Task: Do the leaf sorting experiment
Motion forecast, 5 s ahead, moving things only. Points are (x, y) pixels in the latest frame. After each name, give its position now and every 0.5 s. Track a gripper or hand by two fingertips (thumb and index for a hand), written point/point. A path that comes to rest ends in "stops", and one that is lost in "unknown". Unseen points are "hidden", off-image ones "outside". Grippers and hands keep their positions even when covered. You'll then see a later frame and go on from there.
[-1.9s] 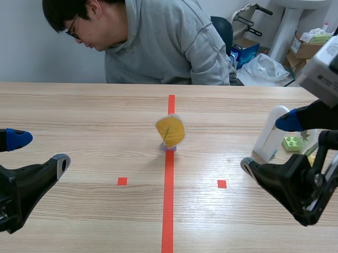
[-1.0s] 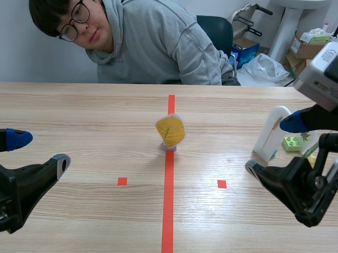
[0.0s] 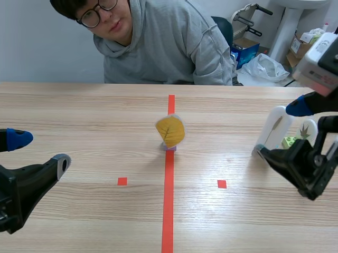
yellow leaf cutout on purple block: (171, 132) (171, 132) (171, 132) (170, 133) (168, 134) (167, 135) (195, 136) (229, 137) (264, 138) (302, 144) (316, 152)
tall white card with slender leaf: (273, 133) (268, 132) (239, 131) (231, 131) stops
green leaf on yellow and green blocks: (312, 157) (312, 157) (312, 157) (312, 157) (312, 157) (312, 157) (312, 157) (312, 157) (312, 157) (320, 163) hidden
hand on the left: outside outside outside outside outside outside outside outside outside (208, 62)/(208, 71) (209, 71)/(209, 79)
robot's right gripper: (251, 147)/(283, 110) (247, 131)/(270, 110) (190, 126)/(208, 106) (164, 151)/(180, 128) (162, 143)/(174, 127) (167, 132)/(169, 130) (168, 131)/(168, 130) (178, 118)/(178, 118) (256, 137)/(256, 137) (317, 133)/(317, 133) (337, 156)/(337, 156)

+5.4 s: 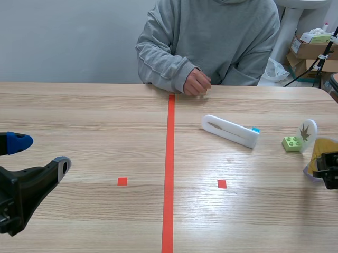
tall white card with slender leaf: (231, 131) (231, 131) (238, 130) (287, 128) stops
hand on the left: (211, 80)/(210, 87) (211, 72)/(215, 79) (213, 117)/(215, 125) (289, 108)/(294, 115) (209, 69)/(204, 75) (192, 83)/(190, 87) (181, 82)/(180, 86) (170, 81)/(171, 85) (161, 80)/(163, 84) outside outside
robot's right gripper: (321, 157)/outside (313, 147)/outside (276, 162)/(305, 144) (246, 166)/(276, 140) (230, 176)/(260, 147) (230, 176)/(260, 146) (231, 176)/(261, 147) (231, 177)/(261, 147) stops

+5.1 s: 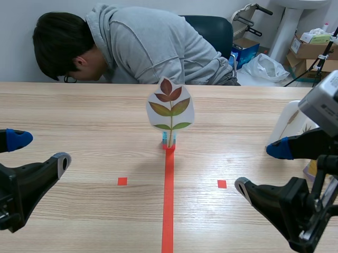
red and green leaf sprig cutout on blocks: (170, 110) (170, 110) (170, 110) (170, 110) (170, 110) (170, 110) (170, 111) (161, 108) (108, 99) (30, 87) (33, 89)
robot's left gripper: (32, 139)/(65, 154) (32, 140)/(65, 155) (51, 142)/(79, 157) (110, 128)/(131, 141) (142, 120)/(162, 131) (167, 115)/(185, 125) (176, 118)/(176, 118) (171, 114)/(171, 114) (112, 91)/(112, 91) (39, 90)/(39, 90) (36, 82)/(36, 82)
robot's right gripper: (233, 179)/(262, 149) (233, 179)/(262, 149) (266, 149)/(301, 124) (267, 151)/(301, 126) stops

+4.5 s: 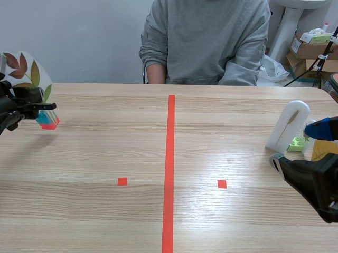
red and green leaf sprig cutout on blocks: (30, 87) (33, 89) (37, 91) (40, 93) stops
small white card with leaf sprig: hidden hidden hidden hidden hidden hidden (175, 87) (173, 110) (172, 132) (171, 146) (171, 146)
robot's left gripper: (39, 90)/(39, 90) (36, 82)/(36, 82) (48, 93)/(48, 93) (29, 94)/(61, 90) outside/(34, 99) outside/(32, 132) (11, 136)/(61, 160) (22, 158)/(67, 187) stops
robot's right gripper: (268, 153)/(303, 127) (268, 153)/(303, 127) (268, 153)/(303, 127) (268, 153)/(303, 127) (268, 153)/(303, 127) (268, 153)/(303, 127) (268, 159)/(301, 132) (268, 168)/(300, 140) (269, 172)/(301, 143) (268, 169)/(300, 141) (271, 173)/(303, 144)

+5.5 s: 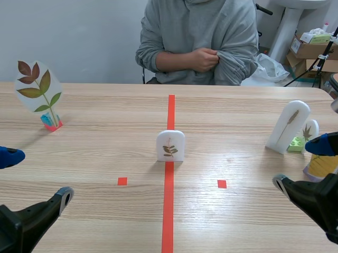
small white card with leaf sprig: (171, 146) (171, 146) (171, 146) (171, 146) (171, 146) (171, 146) (174, 151) (176, 153) (114, 138) (46, 122) (42, 129)
ginkgo leaf card with yellow block: hidden hidden hidden hidden (192, 64) (197, 78) hidden hidden hidden hidden hidden
hand on the right: outside outside outside outside (201, 62)/(197, 67) (206, 73)/(202, 81) outside outside outside outside outside
robot's left gripper: (24, 158)/(68, 187) (24, 161)/(67, 190) (29, 159)/(69, 192) (88, 145)/(111, 174) (146, 138)/(164, 165) (169, 143)/(190, 170) (175, 149)/(181, 157) (179, 152)/(179, 152) (122, 141)/(123, 141) (48, 120)/(49, 120) (38, 124)/(38, 124)

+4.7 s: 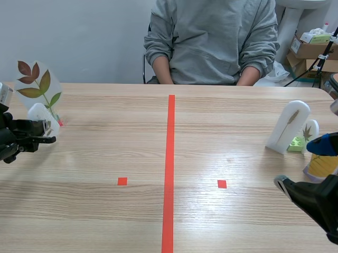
small white card with leaf sprig: (43, 124) (42, 132) (43, 135) stops
hand on the left: outside outside outside outside outside (180, 84)/(173, 89) (173, 115)/(167, 124) (165, 118)/(149, 132) outside outside outside
robot's left gripper: (42, 123)/(43, 123) (39, 128)/(39, 128) (40, 134)/(42, 134) (23, 130)/(59, 132) (35, 120)/(70, 142) (61, 153)/(94, 190) (62, 171)/(94, 211) stops
robot's right gripper: (273, 175)/(304, 145) (273, 175)/(304, 145) (273, 175)/(304, 145) (273, 175)/(304, 145) (273, 175)/(304, 145) (272, 176)/(307, 142) (268, 178)/(302, 145) (264, 168)/(299, 135) (264, 168)/(299, 135) (264, 168)/(299, 135) (267, 171)/(302, 137)

